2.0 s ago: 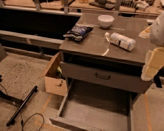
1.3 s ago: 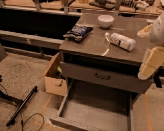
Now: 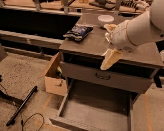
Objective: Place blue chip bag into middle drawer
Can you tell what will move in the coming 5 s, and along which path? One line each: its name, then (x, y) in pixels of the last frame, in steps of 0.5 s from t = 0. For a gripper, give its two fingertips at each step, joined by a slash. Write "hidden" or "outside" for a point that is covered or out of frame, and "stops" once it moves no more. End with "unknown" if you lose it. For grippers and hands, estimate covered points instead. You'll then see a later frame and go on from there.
robot gripper: (104, 26)/(102, 68) (103, 25)/(101, 68) (98, 21)/(98, 62) (91, 15)/(93, 52) (86, 11)/(89, 45) (86, 10)/(90, 45) (85, 10)/(89, 44) (82, 10)/(87, 43) (80, 10)/(85, 42) (77, 11)/(83, 41) (76, 14)/(81, 40)

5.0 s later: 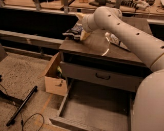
robot gripper: (76, 14)/(81, 40) (76, 19)/(79, 36) (75, 23)/(78, 33) (75, 26)/(76, 30) (75, 26)/(76, 30) (75, 23)/(78, 31) (74, 14)/(84, 38) (73, 11)/(86, 38) (71, 11)/(85, 39) (69, 11)/(82, 39) (68, 16)/(79, 37)

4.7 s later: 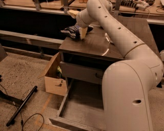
blue chip bag: (77, 31) (76, 29) (75, 28) (75, 28) (77, 27) (80, 28) (86, 31) (91, 35) (95, 45) (99, 54) (100, 59)
robot gripper: (68, 12)/(82, 39) (69, 19)/(77, 36) (69, 25)/(72, 32) (70, 28)/(71, 31) (72, 27)/(73, 30) (76, 26)/(77, 30) (82, 27)/(83, 30) (87, 31)/(88, 34) (90, 42)/(91, 45) (94, 53)/(95, 57) (96, 60)/(97, 63)

